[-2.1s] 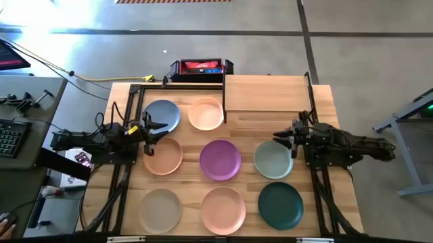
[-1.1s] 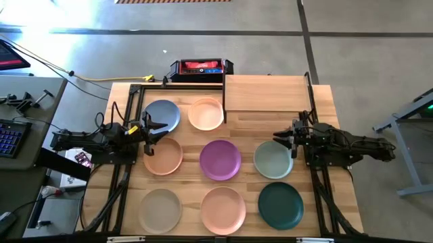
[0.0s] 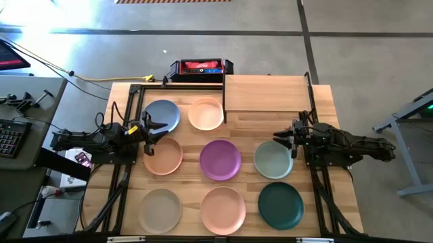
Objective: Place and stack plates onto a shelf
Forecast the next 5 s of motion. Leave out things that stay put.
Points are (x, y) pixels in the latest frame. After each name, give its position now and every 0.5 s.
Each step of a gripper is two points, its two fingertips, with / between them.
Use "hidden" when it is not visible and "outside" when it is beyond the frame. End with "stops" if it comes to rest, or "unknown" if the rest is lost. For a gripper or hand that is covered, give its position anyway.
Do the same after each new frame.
robot's left gripper: (168, 125)/(169, 131) (165, 121)/(165, 126) (154, 114)/(153, 119) (145, 109)/(144, 114) (139, 101)/(139, 106) (141, 91)/(142, 97) (158, 93)/(160, 98) (165, 99)/(167, 104) stops
robot's right gripper: (273, 139)/(273, 135) (273, 139)/(273, 135) (273, 138)/(273, 135) (273, 136)/(273, 134) (274, 133)/(274, 130) (283, 121)/(283, 118) (275, 124)/(275, 120) (267, 142)/(269, 140) (266, 156)/(267, 152) (264, 164)/(267, 159) (258, 172)/(261, 168)

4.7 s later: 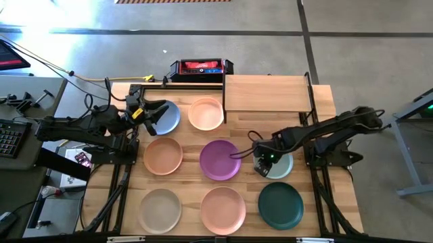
light green plate: (273, 160) (273, 160) (273, 160) (273, 160) (273, 158) (270, 156) (267, 149) (267, 122) (273, 96) (278, 82) (281, 84)
robot's right gripper: (261, 167)/(264, 163) (258, 174)/(262, 170) (258, 173)/(261, 169) (258, 173)/(261, 169) (259, 172)/(260, 171) (258, 170)/(258, 170) (262, 161)/(262, 161) (263, 139)/(263, 139) (269, 113)/(269, 113) (275, 100)/(275, 100) (279, 96)/(279, 96)

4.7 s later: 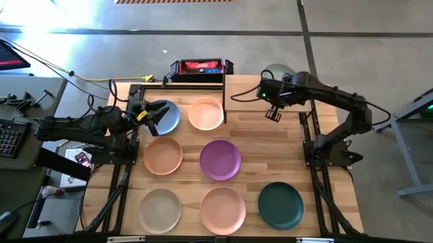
light green plate: (279, 80) (282, 86) (285, 91) stops
robot's left gripper: (167, 103)/(169, 107) (167, 103)/(169, 107) (167, 102)/(170, 106) (169, 102)/(172, 106) (169, 102)/(172, 106) (169, 102)/(172, 106) (171, 106)/(173, 110) (171, 105)/(172, 108) (171, 104)/(173, 106) (181, 139)/(185, 142) (178, 154)/(182, 157)
robot's right gripper: (276, 99)/(276, 99) (283, 100)/(283, 100) (284, 108)/(284, 108) (286, 106)/(286, 106) (285, 107)/(285, 107) (284, 108)/(286, 105) (283, 108)/(285, 104) (278, 105)/(280, 101) stops

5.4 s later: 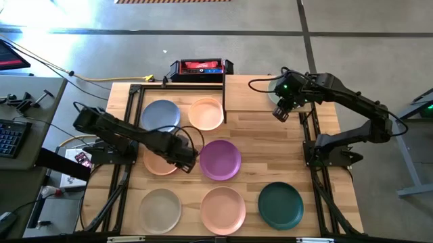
terracotta plate: (163, 156) (163, 156) (163, 156) (163, 156) (167, 154) (178, 143) (189, 131) (198, 120) (207, 110) (213, 105) (215, 110)
robot's left gripper: (176, 158)/(181, 161) (176, 162)/(180, 165) (178, 165)/(182, 168) (178, 164)/(182, 167) (179, 169)/(179, 170) (180, 167)/(180, 167) (187, 151)/(187, 151) (191, 138)/(191, 138) (195, 127)/(195, 127) (202, 120)/(202, 121) (203, 127)/(203, 127)
robot's right gripper: (278, 105)/(281, 102) (278, 105)/(281, 102) (279, 105)/(281, 102) (279, 105)/(281, 102) (279, 105)/(281, 102) (278, 106)/(281, 103) (276, 109)/(279, 105) (265, 103)/(270, 99) (254, 90)/(258, 86) (254, 92)/(258, 89) (246, 105)/(251, 102)

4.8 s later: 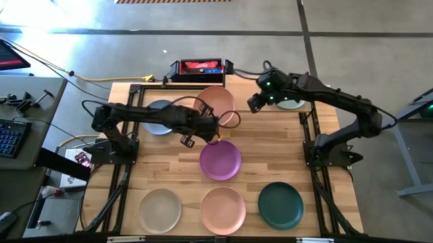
terracotta plate: (214, 107) (217, 115) (218, 115) (219, 115) (220, 115) (221, 117) (221, 115) (222, 114) (226, 115) (230, 115) (247, 107)
robot's left gripper: (203, 124)/(203, 124) (204, 130)/(204, 130) (205, 129)/(205, 129) (205, 130)/(205, 130) (208, 130)/(208, 130) (208, 130)/(207, 133) (206, 125)/(205, 129) (204, 125)/(204, 129) (203, 126)/(203, 131) (202, 128)/(201, 132) (184, 123)/(184, 127)
robot's right gripper: (251, 101)/(255, 98) (241, 107)/(246, 104) (236, 111)/(241, 108) (236, 111)/(239, 110) (238, 110)/(238, 110) (239, 110)/(239, 110) (239, 108)/(239, 108) (238, 106)/(238, 106) (237, 105)/(237, 105) (240, 106)/(240, 106) (267, 96)/(267, 96)

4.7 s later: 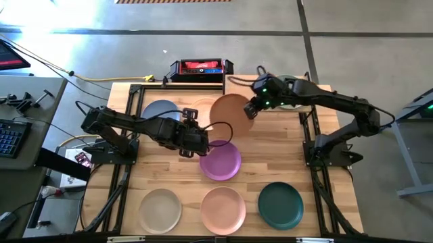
terracotta plate: (232, 115) (257, 101) (275, 91) (285, 85) (286, 86) (286, 89) (287, 88) (287, 89) stops
robot's left gripper: (197, 125)/(197, 130) (181, 120)/(181, 125) (164, 108)/(166, 112) (156, 107)/(157, 112) (153, 110)/(154, 114) stops
robot's right gripper: (249, 103)/(249, 103) (278, 92)/(278, 92) (296, 90)/(296, 90) (307, 88)/(307, 88) (302, 93)/(302, 93) (305, 95)/(305, 95) (305, 96)/(305, 96) (304, 96)/(304, 96) (304, 95)/(306, 97) (303, 99)/(306, 101) (302, 99)/(305, 101)

